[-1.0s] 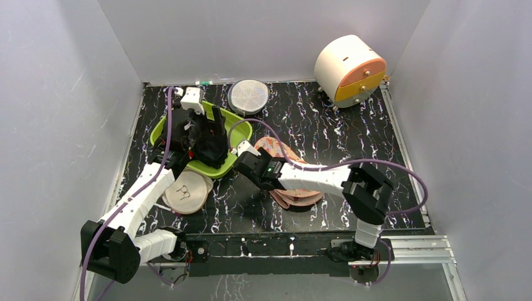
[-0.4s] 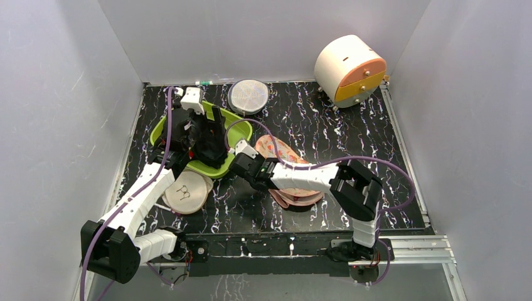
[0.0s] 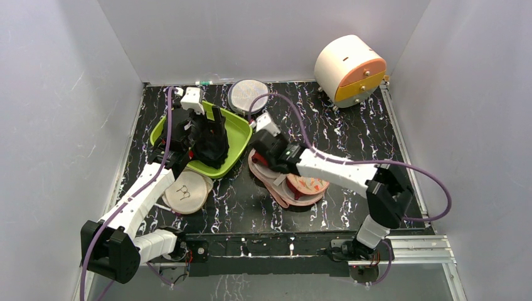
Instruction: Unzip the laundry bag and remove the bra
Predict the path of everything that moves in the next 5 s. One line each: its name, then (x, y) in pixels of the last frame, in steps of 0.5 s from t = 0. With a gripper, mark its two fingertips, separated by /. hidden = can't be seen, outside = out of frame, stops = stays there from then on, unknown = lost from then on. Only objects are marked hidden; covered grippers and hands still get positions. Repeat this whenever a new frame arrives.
pink mesh laundry bag: (289, 173) (294, 167) (297, 163) stops
robot's left gripper: (200, 114)/(224, 117) (201, 114)/(225, 117) (206, 115)/(228, 120) (213, 120)/(235, 124) (243, 135)/(261, 144) (256, 160)/(270, 156) (261, 164)/(268, 160) (265, 164)/(271, 160) (265, 164)/(271, 160) (267, 160)/(268, 159) (272, 149)/(272, 149)
robot's right gripper: (284, 147)/(284, 147) (310, 129)/(313, 128) (299, 132)/(321, 129) (296, 138)/(320, 135) (301, 151)/(323, 147) (306, 146)/(329, 143) stops

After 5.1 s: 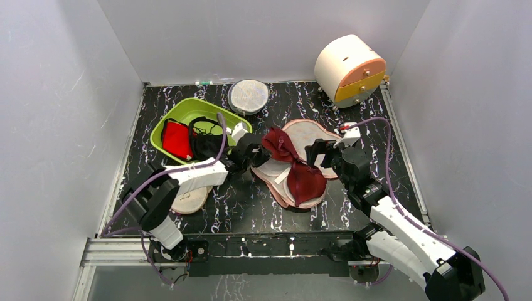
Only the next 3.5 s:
dark red bra: (295, 165) (276, 139) (239, 106) (223, 124) (214, 142) (205, 141) stops
robot's left gripper: (271, 153)/(271, 153) (258, 122)/(258, 122) (216, 100)/(216, 100) (201, 118)/(201, 118) (187, 144)/(187, 144) (179, 141)/(179, 141) (184, 141)/(184, 141) (162, 140)/(174, 122)
robot's right gripper: (307, 146)/(329, 144) (312, 135)/(335, 132) (308, 136)/(331, 133) (304, 138)/(326, 135) (304, 139)/(326, 136) (301, 142)/(323, 138) (297, 143)/(318, 140) (297, 143)/(319, 140)

